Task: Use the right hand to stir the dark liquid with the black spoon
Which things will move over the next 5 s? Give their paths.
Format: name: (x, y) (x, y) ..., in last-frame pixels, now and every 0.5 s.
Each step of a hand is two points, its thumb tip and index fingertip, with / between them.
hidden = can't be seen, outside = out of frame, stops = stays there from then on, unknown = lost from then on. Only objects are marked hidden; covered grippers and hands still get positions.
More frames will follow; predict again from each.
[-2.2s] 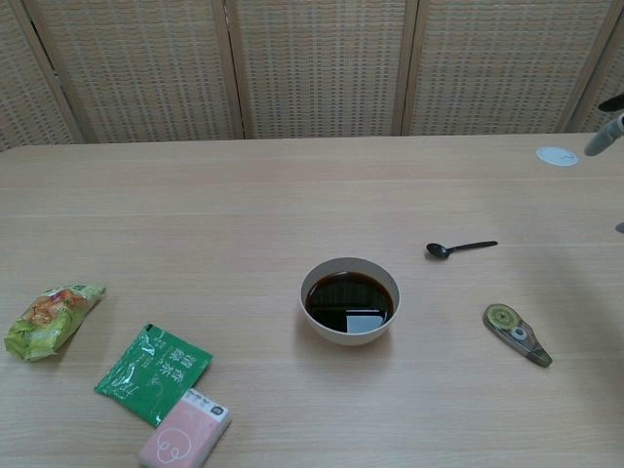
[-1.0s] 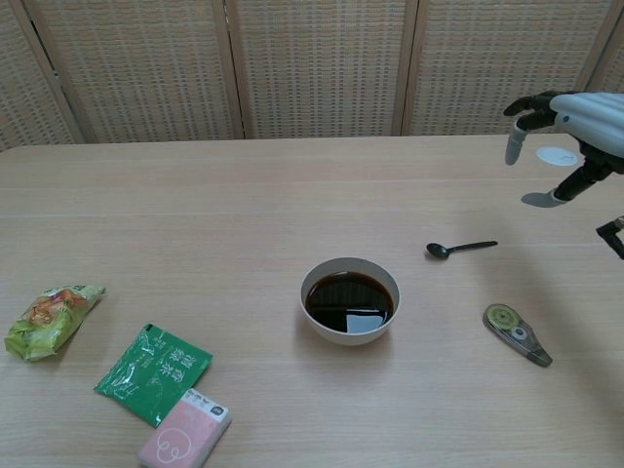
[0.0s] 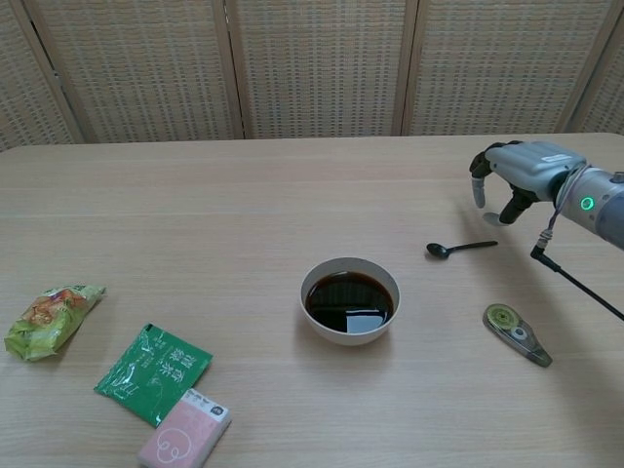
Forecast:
black plastic spoon: (460, 248) (460, 248) (460, 248) (460, 248) (460, 248) (460, 248) (460, 248) (456, 245) (445, 223) (428, 176) (422, 145)
right robot hand: (484, 216)/(481, 206) (478, 234)/(474, 225) (479, 245)/(476, 236) (484, 247)/(480, 239) (487, 247)/(483, 239) (488, 247)/(485, 241) (487, 246)/(484, 240) (483, 239)/(481, 235) (470, 217)/(468, 214) (454, 167)/(450, 164) (450, 129)/(446, 127)

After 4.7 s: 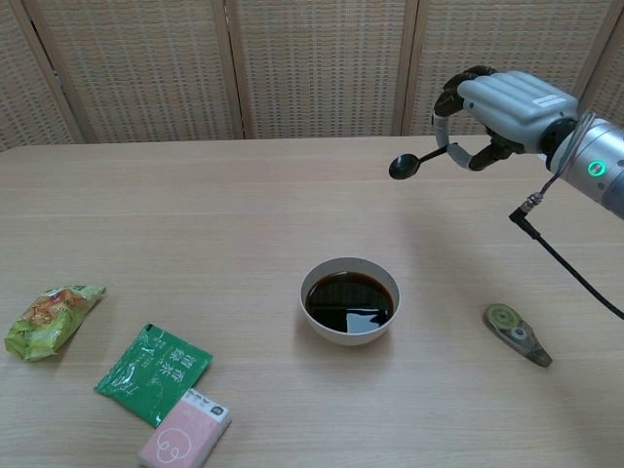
black plastic spoon: (422, 160) (421, 136) (408, 174) (393, 213) (376, 242) (367, 253) (364, 261) (362, 276) (366, 285) (373, 282) (368, 291)
right robot hand: (449, 148)/(445, 145) (451, 117)/(448, 114) (433, 144)/(429, 144) (412, 174)/(409, 176) (391, 200)/(385, 202) (380, 213)/(375, 214) (373, 221)/(368, 223) (370, 239)/(364, 241) (372, 250)/(366, 252) (380, 248)/(374, 250) (372, 260)/(367, 262)

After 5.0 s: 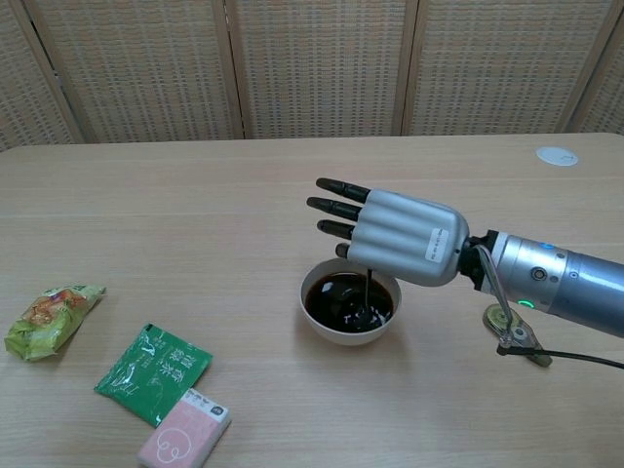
black plastic spoon: (368, 291) (356, 288) (375, 276) (367, 288) (360, 284) (374, 275) (373, 287) (362, 286) stops
right robot hand: (372, 260)/(367, 262) (363, 255)/(357, 257) (381, 240)/(375, 242) (374, 256)/(368, 258) (367, 250)/(361, 252) (382, 238)/(376, 240) (380, 253)/(374, 254) (372, 252)/(358, 250) (381, 245)/(329, 223) (387, 223)/(327, 188) (400, 205)/(350, 159)

